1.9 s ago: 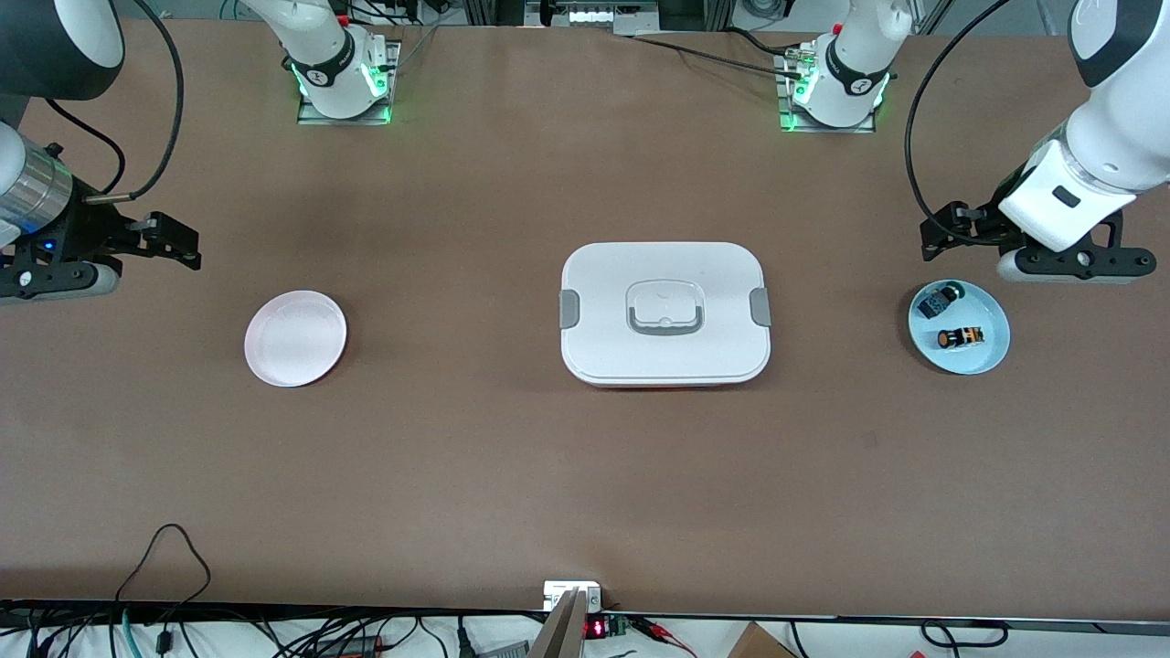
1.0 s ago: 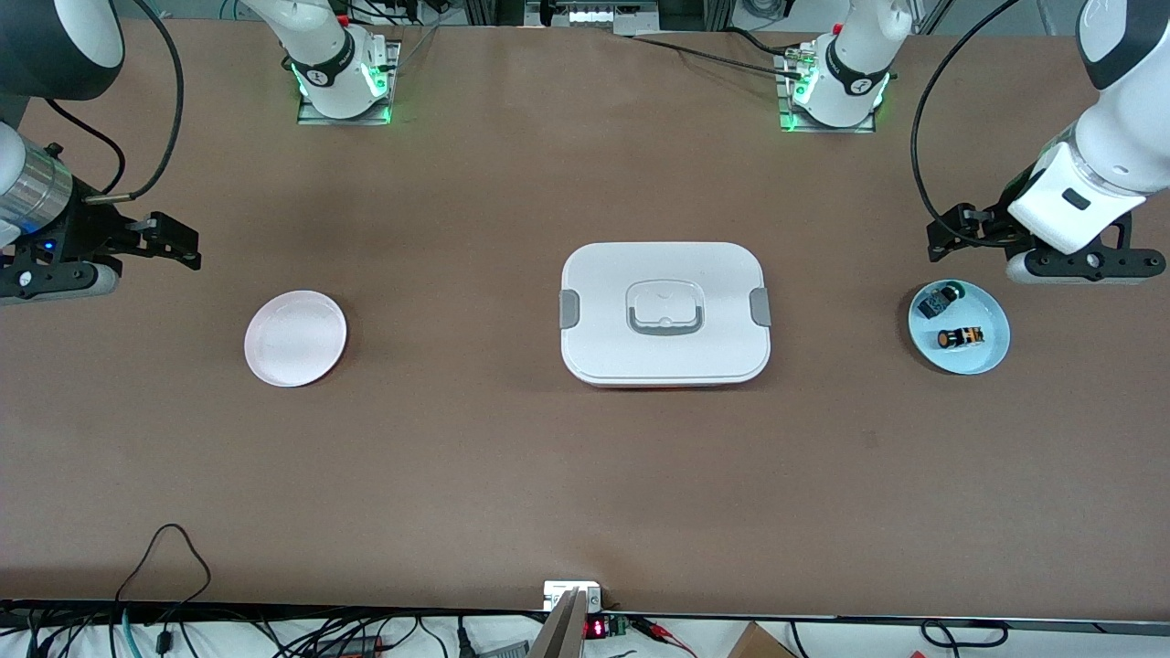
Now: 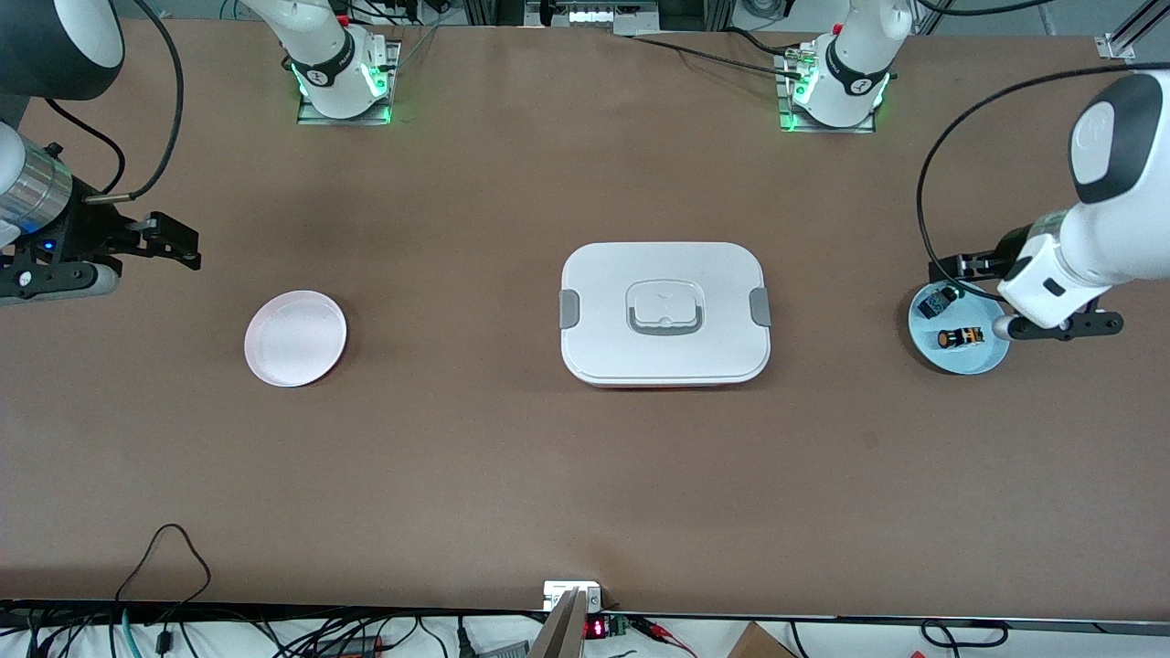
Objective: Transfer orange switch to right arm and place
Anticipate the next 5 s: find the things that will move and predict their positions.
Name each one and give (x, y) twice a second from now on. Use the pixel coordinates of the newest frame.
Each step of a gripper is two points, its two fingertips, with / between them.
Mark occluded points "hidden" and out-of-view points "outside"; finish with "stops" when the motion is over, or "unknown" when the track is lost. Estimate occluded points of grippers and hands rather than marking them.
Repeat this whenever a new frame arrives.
orange and black switch: (960, 336) (960, 336) (960, 336) (960, 336) (960, 336) (960, 336) (960, 336) (960, 335) (968, 329) (945, 313) (881, 291)
robot's left gripper: (931, 275)/(993, 272) (964, 305)/(1022, 297) (969, 344)/(1019, 341) (948, 340)/(990, 333) (944, 341)/(985, 335) (941, 342)/(983, 338) (940, 343)/(981, 340) (940, 341)/(972, 341) (951, 340)/(983, 342) (966, 314)/(997, 323) (888, 286)/(906, 302)

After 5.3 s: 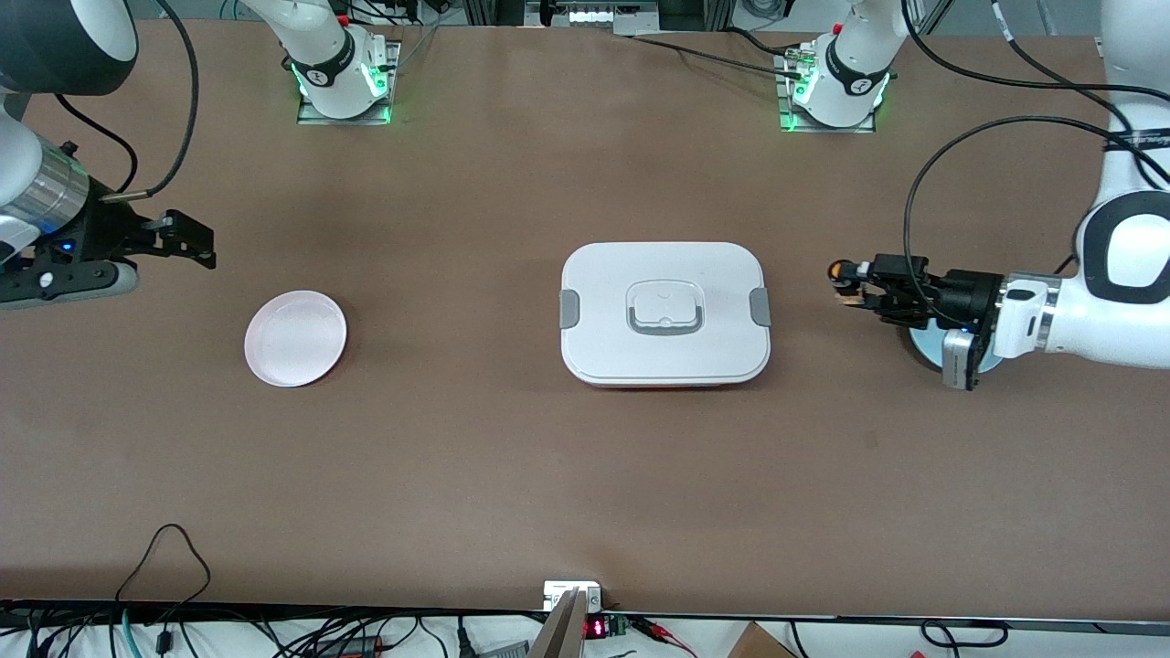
orange and black switch: (846, 280) (762, 272) (638, 277) (527, 267) stops
robot's left gripper: (840, 272)/(848, 297) (772, 246)/(761, 286) (636, 248)/(622, 298) (520, 234)/(515, 286) stops
robot's right gripper: (135, 273)/(208, 264) (240, 248)/(286, 224) (365, 272)/(371, 257) (442, 303)/(438, 300) (491, 306)/(491, 313) (516, 299)/(522, 307) (528, 290)/(534, 300) (531, 285)/(536, 294) stops

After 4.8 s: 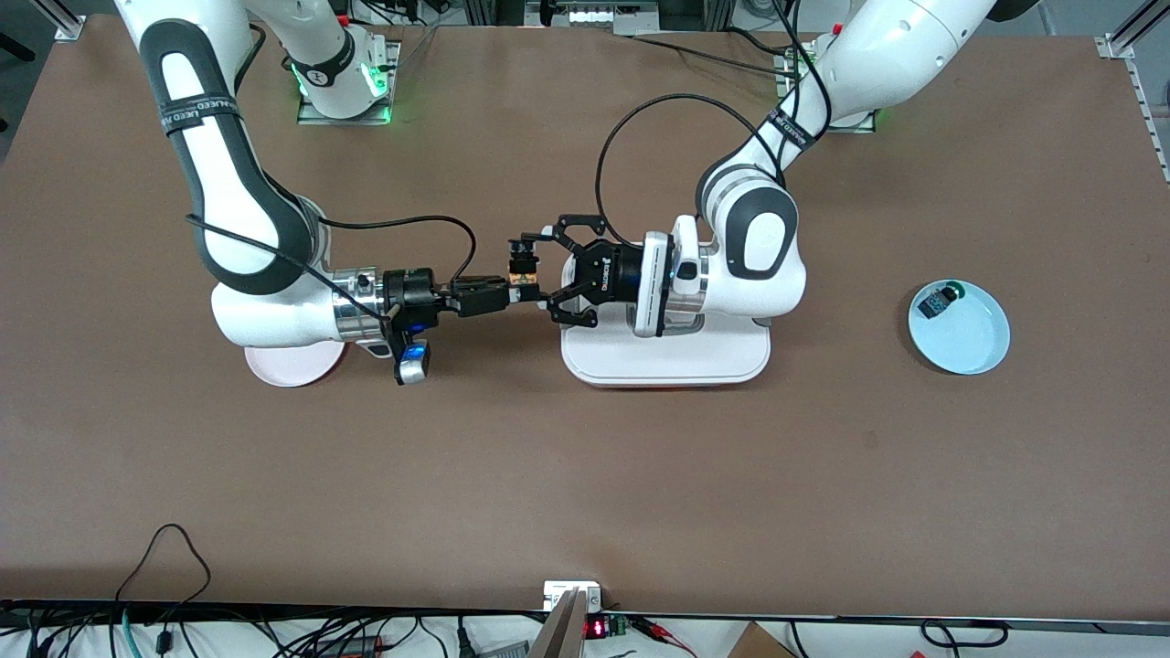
orange and black switch: (523, 269) (519, 269) (502, 269) (420, 267) (358, 300) (296, 332) (283, 348) (293, 349) stops
robot's left gripper: (520, 239)/(517, 291) (525, 230)/(520, 298) (539, 235)/(533, 301) (636, 235)/(623, 294) (733, 234)/(728, 285) (834, 259)/(856, 300) (904, 283)/(962, 308) (949, 293)/(1023, 303) (963, 265)/(1037, 268) (955, 255)/(1026, 257) (943, 240)/(1013, 244)
robot's right gripper: (534, 286)/(537, 291) (532, 287)/(535, 291) (516, 289)/(518, 293) (429, 287)/(435, 288) (328, 303)/(342, 298) (270, 356)/(286, 349) (283, 369)/(299, 364) (290, 369)/(306, 364) (283, 369)/(313, 359) (254, 372)/(300, 356) (189, 343)/(246, 324)

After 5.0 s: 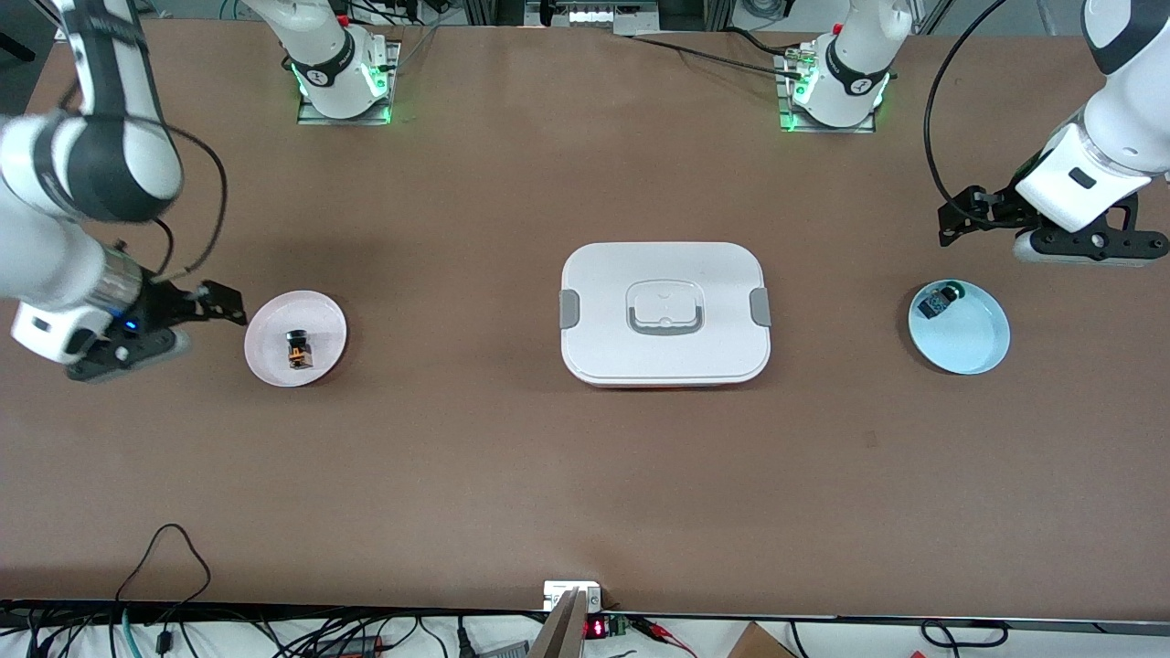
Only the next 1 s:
robot's right gripper: (184, 340)/(241, 321) (119, 306)/(186, 283) (153, 280)/(221, 265)

